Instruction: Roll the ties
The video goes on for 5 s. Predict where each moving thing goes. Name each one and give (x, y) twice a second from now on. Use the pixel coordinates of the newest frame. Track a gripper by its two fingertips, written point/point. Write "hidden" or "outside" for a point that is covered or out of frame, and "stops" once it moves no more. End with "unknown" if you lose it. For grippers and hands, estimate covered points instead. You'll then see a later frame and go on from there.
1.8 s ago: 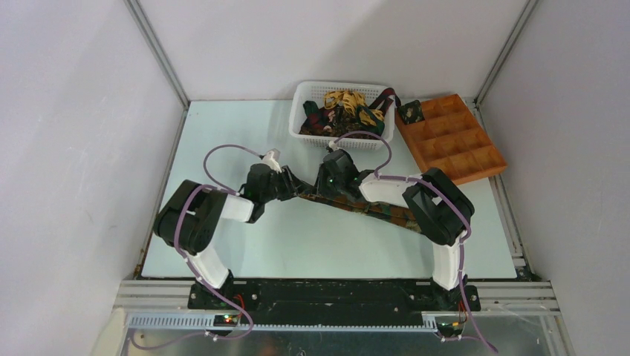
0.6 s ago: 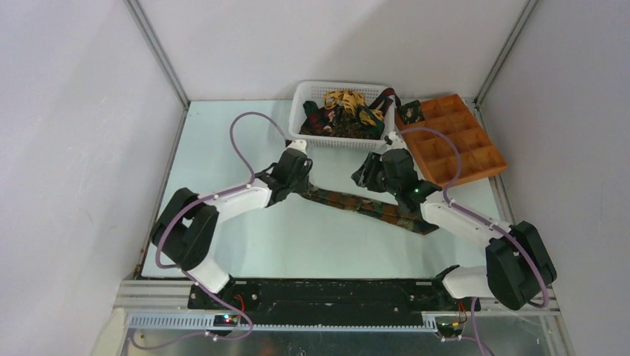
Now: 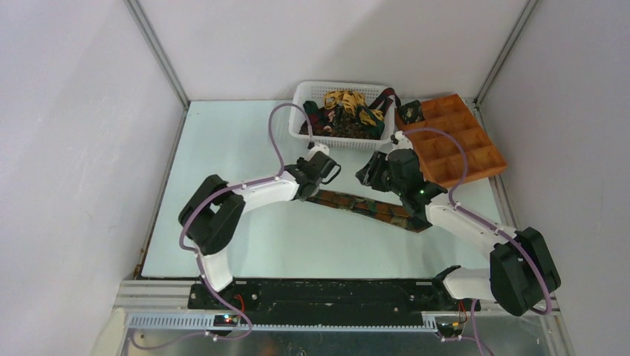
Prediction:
robot's left gripper: (297, 182)/(304, 185) (298, 184)/(305, 187) (305, 187)/(311, 191) (308, 189)/(316, 195) (312, 190)/(321, 196) (317, 193)/(326, 200) (318, 194)/(328, 199) (313, 181)/(326, 186) (273, 178)/(294, 175) (285, 184)/(303, 179) (292, 188)/(308, 183)
robot's right gripper: (358, 174)/(368, 176) (364, 173)/(374, 176) (378, 170)/(388, 174) (378, 171)/(388, 175) (378, 172)/(388, 176) (378, 172)/(387, 176) (378, 172)/(387, 176) (375, 173)/(385, 177) (333, 181)/(343, 184) (317, 193)/(324, 195) (318, 195)/(323, 197)

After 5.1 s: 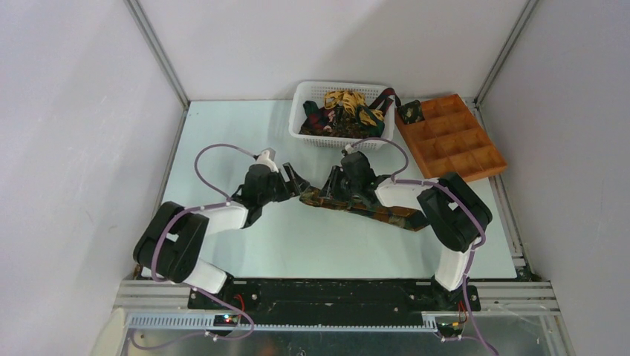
brown and green patterned tie: (365, 208) (365, 208) (365, 208) (365, 208) (363, 207) (356, 205) (354, 203) stops
robot's left gripper: (292, 188)/(308, 183) (297, 194)/(313, 190) (302, 196)/(315, 193) (306, 197)/(315, 194) (307, 195)/(316, 194) (298, 188)/(310, 188) (294, 184)/(305, 187) (297, 183)/(306, 187) (301, 183)/(309, 188) (304, 184)/(313, 189) (307, 187)/(316, 192)
robot's right gripper: (318, 196)/(323, 197) (320, 197)/(324, 198) (320, 197)/(325, 198) (321, 197)/(325, 198) (330, 176)/(339, 178) (353, 173)/(362, 176) (356, 177)/(366, 180) (359, 177)/(368, 180) (363, 178)/(372, 181) stops

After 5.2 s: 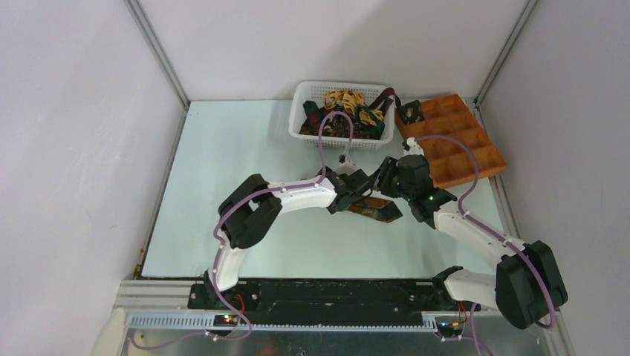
robot's left gripper: (308, 188)/(317, 194) (311, 191)/(323, 198) (320, 192)/(333, 199) (318, 189)/(333, 194) (291, 180)/(312, 181) (275, 183)/(295, 178) (262, 182)/(280, 174) (254, 183)/(273, 175) stops
robot's right gripper: (367, 179)/(376, 183) (367, 179)/(376, 182) (365, 180)/(375, 183) (365, 180)/(374, 183) (344, 188)/(353, 191) (320, 192)/(328, 194) (312, 183)/(331, 170) (309, 200)/(318, 178) (307, 199)/(316, 176) (308, 204)/(316, 182) (309, 202)/(316, 185)

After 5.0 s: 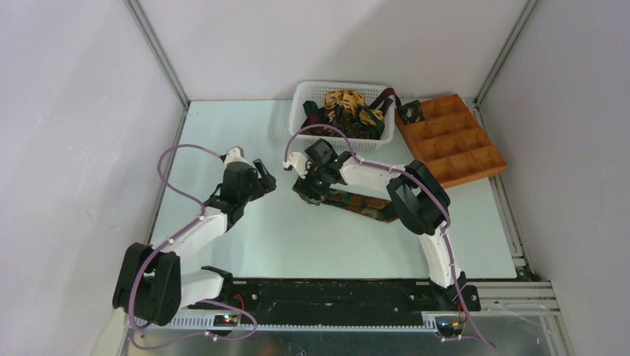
robot's left gripper: (255, 187)/(273, 179) (255, 188)/(274, 180) (256, 188)/(275, 180) (250, 185)/(271, 176) (254, 180)/(275, 171) (274, 178)/(294, 172) (283, 178)/(302, 172) (286, 178)/(305, 173) (288, 184)/(306, 179) (295, 191)/(313, 186) (303, 188)/(318, 185)
robot's right gripper: (309, 202)/(316, 185) (311, 197)/(315, 189) (307, 203)/(316, 182) (302, 178)/(321, 160) (314, 163)/(329, 160) (327, 180)/(331, 181) (322, 185)/(323, 185) (322, 189)/(324, 190) stops

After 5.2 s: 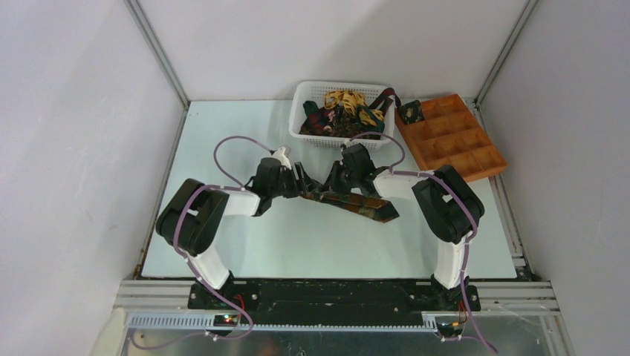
brown and green patterned tie: (348, 201) (349, 201) (345, 200) (339, 199) (334, 197) (329, 196) stops
robot's left gripper: (305, 188)/(318, 185) (307, 188)/(316, 187) (303, 185)/(313, 186) (296, 181)/(305, 183) (292, 181)/(299, 184) (294, 182)/(301, 186) (297, 184)/(304, 189) (298, 185)/(309, 193) (303, 186)/(317, 195) (309, 188)/(325, 197) (307, 173)/(327, 180)
robot's right gripper: (320, 191)/(321, 192) (321, 191)/(323, 191) (341, 175)/(351, 177) (358, 179)/(368, 182) (361, 181)/(371, 184) (365, 178)/(375, 181) (367, 178)/(378, 181) (367, 180)/(377, 183) (368, 180)/(378, 184) (368, 180)/(378, 184) (361, 181)/(371, 185)

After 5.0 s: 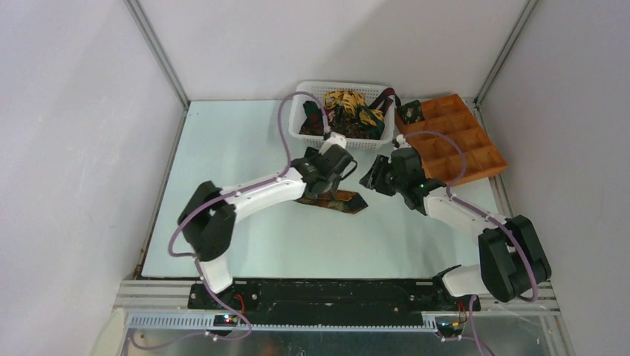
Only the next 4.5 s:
brown and green patterned tie: (329, 198) (329, 198) (329, 198) (325, 197) (324, 197) (325, 197) (326, 197) (325, 196) (318, 193) (314, 191)
robot's left gripper: (307, 173)/(327, 179) (267, 182)/(290, 178) (276, 181)/(296, 175) (279, 184)/(300, 178) (286, 191)/(306, 186) (294, 189)/(308, 186) (297, 190)/(306, 188) (297, 186)/(308, 187) (294, 185)/(305, 187) (290, 182)/(301, 185)
robot's right gripper: (360, 181)/(370, 185) (322, 187)/(331, 189) (314, 191)/(318, 192) (311, 193)/(314, 193) (312, 194)/(314, 194) (312, 194)/(315, 194) (313, 194)/(316, 195) (330, 179)/(336, 181) (349, 178)/(356, 180) (351, 179)/(358, 181)

